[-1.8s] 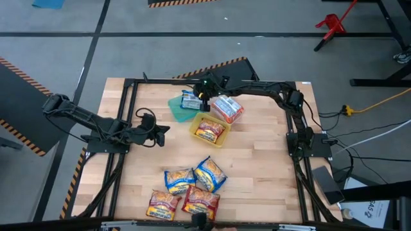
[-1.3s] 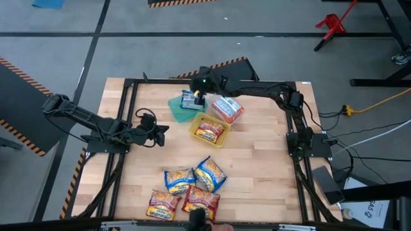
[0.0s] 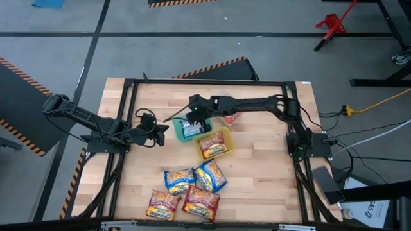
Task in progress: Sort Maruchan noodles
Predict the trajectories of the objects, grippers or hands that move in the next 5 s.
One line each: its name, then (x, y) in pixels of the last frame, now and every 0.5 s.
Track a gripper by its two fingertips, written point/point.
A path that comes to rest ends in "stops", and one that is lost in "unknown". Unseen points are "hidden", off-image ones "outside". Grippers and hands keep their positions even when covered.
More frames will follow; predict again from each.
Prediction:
robot's left gripper: (169, 127)/(169, 127) (172, 133)/(172, 133) (177, 154)/(177, 154) (184, 162)/(184, 164) (189, 181)/(189, 185) (198, 176)/(198, 180) (199, 173)/(200, 176) (199, 171)/(200, 174) stops
robot's right gripper: (191, 116)/(191, 116) (199, 130)/(199, 129) (233, 171)/(232, 170) (244, 187)/(241, 179) (228, 187)/(228, 174) (220, 187)/(222, 174) (218, 180)/(224, 170) (217, 176)/(226, 169) (212, 179)/(220, 172) (218, 176)/(228, 170) (215, 176)/(223, 172)

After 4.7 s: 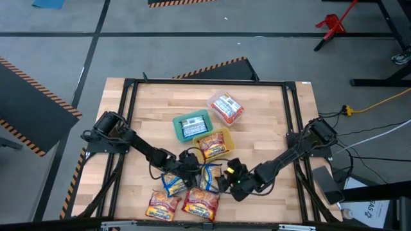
blue noodle packet: (211, 178) (210, 178) (209, 177) (209, 175) (210, 172) (209, 148) (203, 118) (198, 115) (193, 111) (189, 106) (190, 113)
robot's left gripper: (199, 171)/(200, 172) (200, 170)/(200, 171) (201, 169)/(201, 169) (201, 171)/(201, 171) (196, 171)/(196, 171) (187, 163)/(187, 163) (182, 143)/(182, 143) (182, 142)/(182, 142) (181, 145)/(181, 145) (174, 152)/(174, 152) (170, 149)/(170, 149)
robot's right gripper: (215, 178)/(224, 173) (213, 178)/(221, 175) (208, 178)/(215, 174) (210, 175)/(212, 173) (212, 172)/(214, 170) (213, 150)/(215, 148) (205, 117)/(207, 116) (195, 117)/(198, 116) (193, 119)/(196, 117) (192, 112)/(193, 108) (193, 115)/(193, 112)

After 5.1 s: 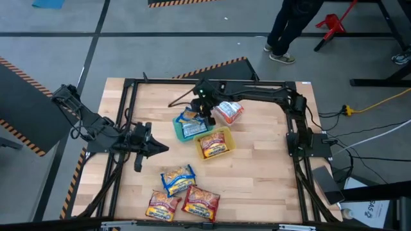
blue noodle packet: (190, 116) (192, 121) (194, 123) (195, 123) (198, 124) (198, 122) (197, 121) (197, 120) (198, 120) (200, 125) (201, 126)
robot's left gripper: (169, 148)/(169, 148) (166, 146)/(166, 146) (166, 145)/(166, 146) (166, 145)/(166, 146) (166, 145)/(166, 146) (166, 144)/(166, 144) (166, 142)/(166, 143) (166, 142)/(166, 143) (167, 143)/(166, 143) (167, 143)/(166, 143) (166, 156)/(166, 157)
robot's right gripper: (194, 116)/(193, 113) (196, 122)/(194, 118) (198, 123)/(196, 118) (199, 124)/(195, 117) (201, 122)/(200, 120) (205, 124)/(203, 121) (203, 121)/(200, 114) (203, 116)/(199, 107) (195, 113)/(193, 106) (200, 123)/(198, 118) (209, 132)/(207, 125)

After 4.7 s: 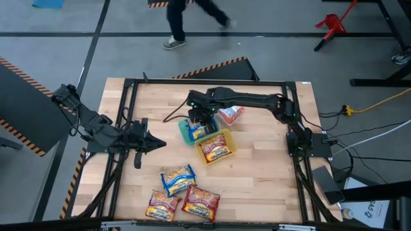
blue noodle packet: (178, 180) (178, 180) (179, 180) (180, 180) (186, 176) (190, 174) (191, 176) (193, 177) (195, 177) stops
robot's left gripper: (166, 143)/(166, 144) (169, 166)/(169, 167) (167, 183)/(165, 189) (168, 179)/(164, 186) (175, 173)/(171, 179) (177, 171)/(175, 177) (178, 174)/(175, 180) (181, 177)/(178, 183) (185, 174)/(183, 180) (188, 175)/(186, 181) (189, 175)/(187, 181)
robot's right gripper: (200, 125)/(198, 119) (223, 143)/(222, 136) (244, 183)/(243, 175) (249, 203)/(250, 195) (244, 199)/(245, 192) (225, 173)/(231, 169) (208, 170)/(216, 166) (203, 174)/(211, 171) (202, 176)/(209, 172) stops

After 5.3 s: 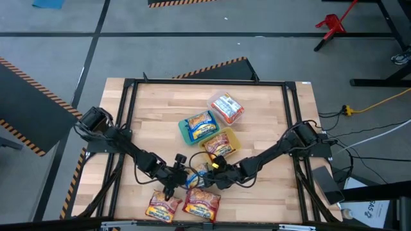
blue noodle packet: (197, 176) (192, 178) (191, 157) (191, 136) (195, 127) (199, 124) stops
robot's left gripper: (190, 174)/(188, 180) (191, 172)/(189, 178) (183, 151)/(183, 158) (169, 127)/(170, 134) (166, 124)/(167, 131) (166, 124)/(167, 131) (166, 133)/(166, 140) (172, 174)/(170, 180) (178, 192)/(176, 199) (184, 197)/(182, 203) (186, 201)/(184, 208)
robot's right gripper: (203, 175)/(206, 174) (197, 176)/(200, 175) (188, 170)/(190, 168) (193, 136)/(196, 133) (203, 116)/(206, 114) (206, 122)/(209, 120) (212, 121)/(221, 113) (217, 173)/(222, 161) (208, 198)/(210, 183) (206, 196)/(208, 182) (207, 203)/(207, 190)

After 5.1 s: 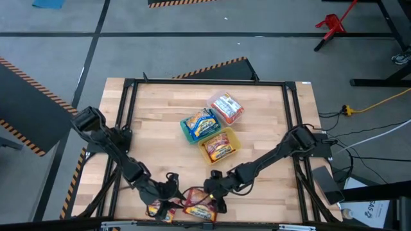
red noodle packet: (201, 205) (201, 202) (201, 194) (203, 189) stops
robot's left gripper: (186, 202)/(184, 209) (187, 199)/(186, 206) (188, 198)/(187, 205) (188, 192)/(187, 200) (188, 196)/(187, 203) (192, 195)/(191, 202) (195, 189)/(195, 195) (196, 186)/(196, 193) stops
robot's right gripper: (208, 205)/(208, 192) (207, 198)/(207, 195) (205, 187)/(205, 187) (208, 171)/(208, 171) (217, 178)/(219, 169) (209, 178)/(217, 169) (210, 172)/(218, 165) (208, 172)/(216, 167) (204, 178)/(212, 172) (208, 177)/(210, 176) (203, 179)/(203, 178)

